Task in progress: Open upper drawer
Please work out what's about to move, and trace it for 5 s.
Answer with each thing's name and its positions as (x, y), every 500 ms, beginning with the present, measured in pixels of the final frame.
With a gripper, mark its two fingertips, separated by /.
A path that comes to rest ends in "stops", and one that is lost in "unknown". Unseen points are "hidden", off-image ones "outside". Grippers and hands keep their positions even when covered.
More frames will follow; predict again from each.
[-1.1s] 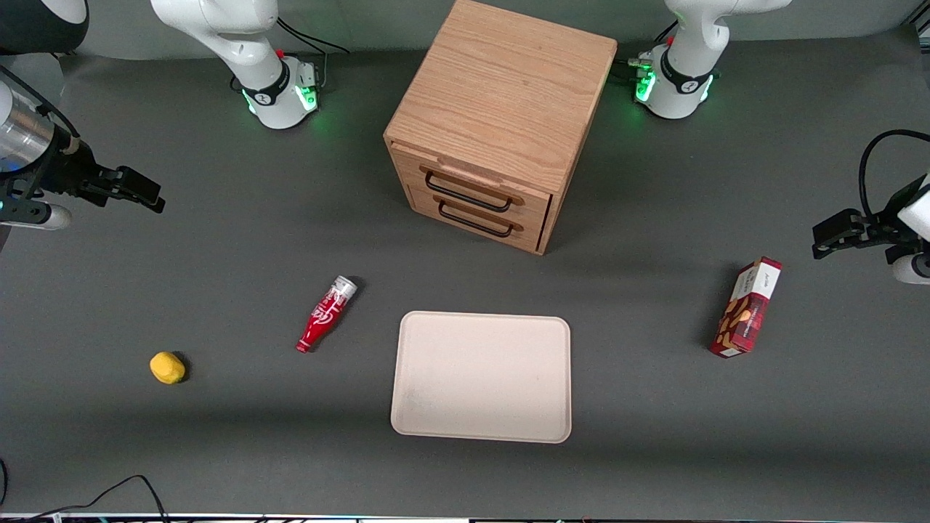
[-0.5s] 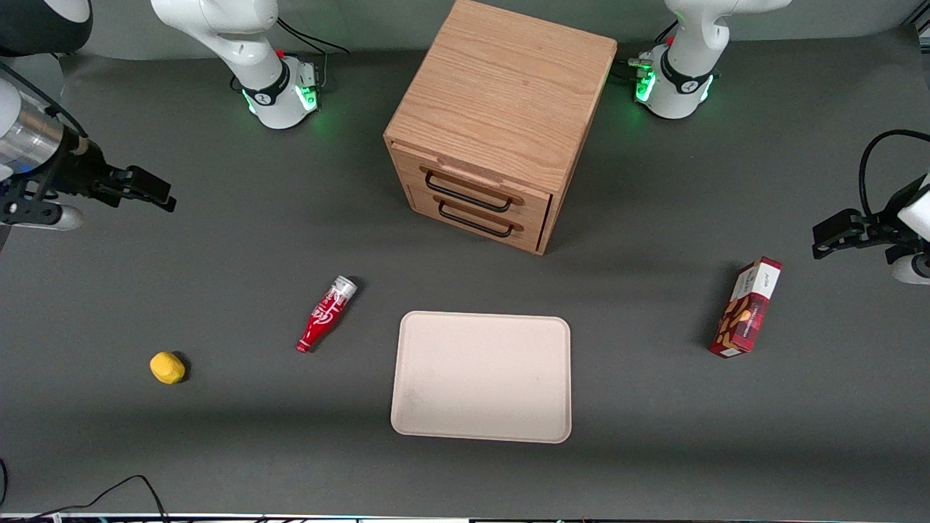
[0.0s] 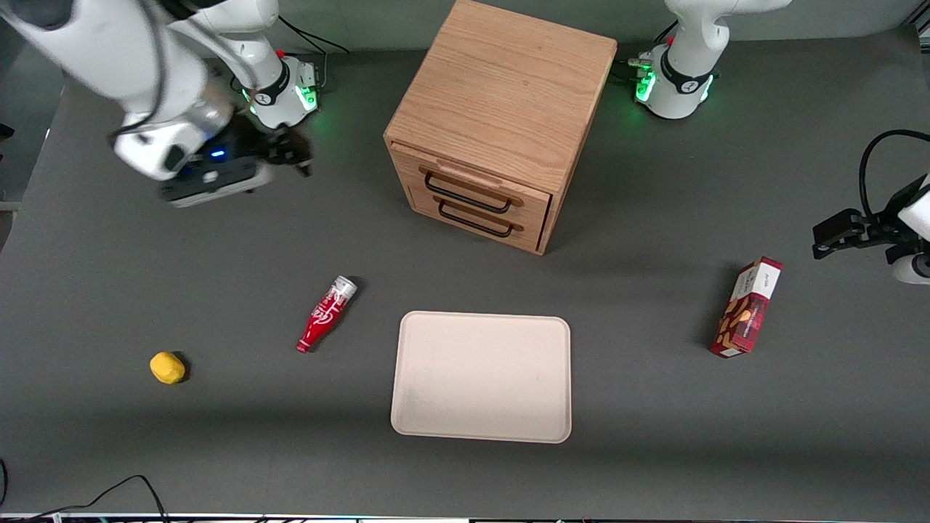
wooden upper drawer with black handle: (497, 125) (497, 125) (497, 125) (497, 125) (494, 131) (491, 137) (484, 154) (472, 180) (460, 207) (452, 224) (448, 234)
gripper: (253, 187)/(306, 172) (388, 186)/(425, 148) (419, 230)/(446, 189) (437, 231)/(461, 189) (439, 236)/(461, 196) (440, 246)/(461, 206) (425, 265)/(447, 226) (401, 291)/(427, 252) (385, 319)/(414, 280) (372, 336)/(404, 298) (368, 345)/(401, 307)

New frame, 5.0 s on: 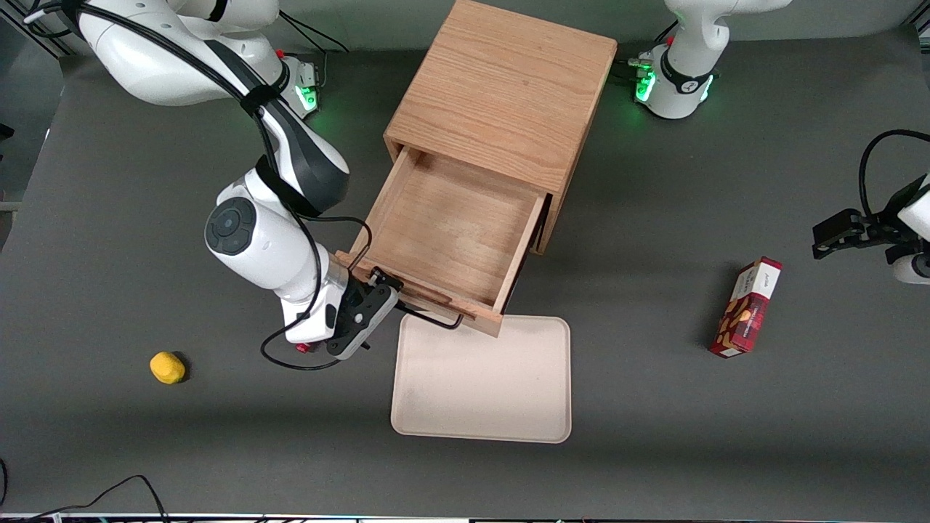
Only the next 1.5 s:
gripper: (368, 345)/(400, 307) (366, 347)/(400, 310) (360, 349)/(398, 310) (207, 297)/(258, 272)

